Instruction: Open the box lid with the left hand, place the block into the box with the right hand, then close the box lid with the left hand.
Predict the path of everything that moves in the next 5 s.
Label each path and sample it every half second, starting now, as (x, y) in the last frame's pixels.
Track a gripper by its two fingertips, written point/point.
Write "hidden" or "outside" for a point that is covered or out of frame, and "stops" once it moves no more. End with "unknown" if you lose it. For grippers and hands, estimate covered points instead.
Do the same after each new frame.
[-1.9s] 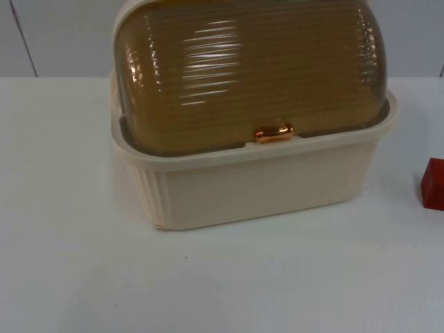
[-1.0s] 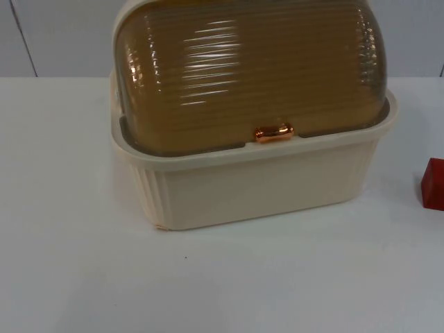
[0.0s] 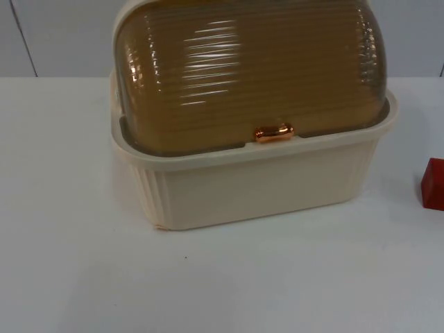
left gripper: outside outside outside outside outside outside (263, 33)/(284, 170) (272, 71)/(297, 196) (267, 139)/(269, 151) (281, 125)/(283, 136) (277, 127)/(279, 138)

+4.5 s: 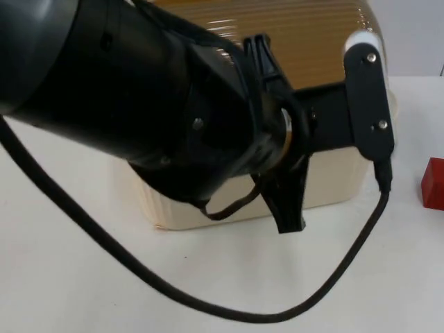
translucent brown box lid: (251, 72) (251, 72) (251, 72) (251, 68) (251, 62) (251, 56) (248, 32) (246, 21) stops
left gripper: (281, 125)/(283, 136) (277, 127)/(279, 138) (273, 129)/(275, 140) (270, 123)/(272, 134) (268, 111)/(269, 122) (266, 99)/(267, 110) (250, 45)/(250, 56) (229, 10)/(229, 21) (224, 2)/(223, 7) (233, 0)/(232, 0) outside

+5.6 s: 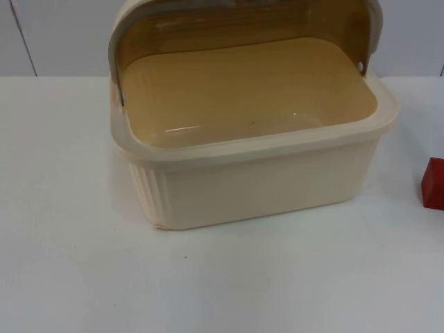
right gripper: outside outside outside outside outside outside (435, 153)/(443, 158) (409, 173)/(443, 176) (426, 179)/(443, 180) outside outside

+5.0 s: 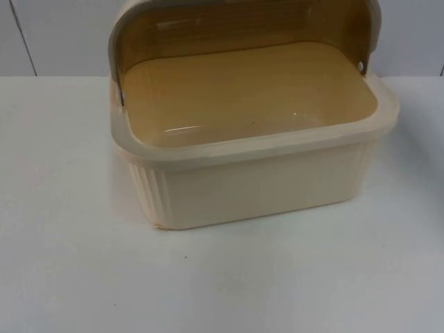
red block: hidden hidden (365, 1) (300, 30) (273, 70) (268, 84) (270, 109) (273, 142) stops
right gripper: outside outside (351, 0)/(378, 0) (283, 26)/(309, 11) (258, 75)/(279, 52) (250, 94)/(271, 68) (247, 104)/(265, 80) (244, 101)/(257, 77) (260, 54)/(281, 27) outside outside

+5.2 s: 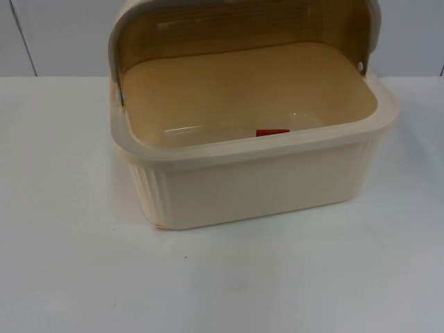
left gripper: outside outside outside outside outside outside outside outside (240, 0)/(240, 0) (244, 0)/(243, 0) (258, 3)/(256, 9)

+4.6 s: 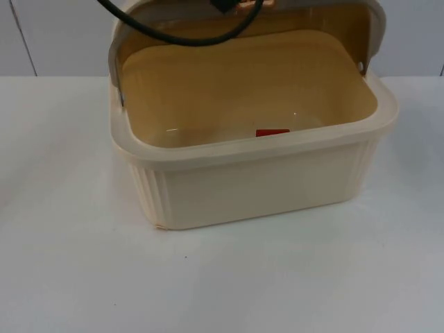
translucent brown box lid: (247, 20) (249, 20) (250, 51) (251, 71) stops
left gripper: (244, 0)/(243, 0) (261, 4)/(259, 12) (264, 74)/(263, 82) (290, 91)/(288, 100) outside outside outside outside outside outside outside

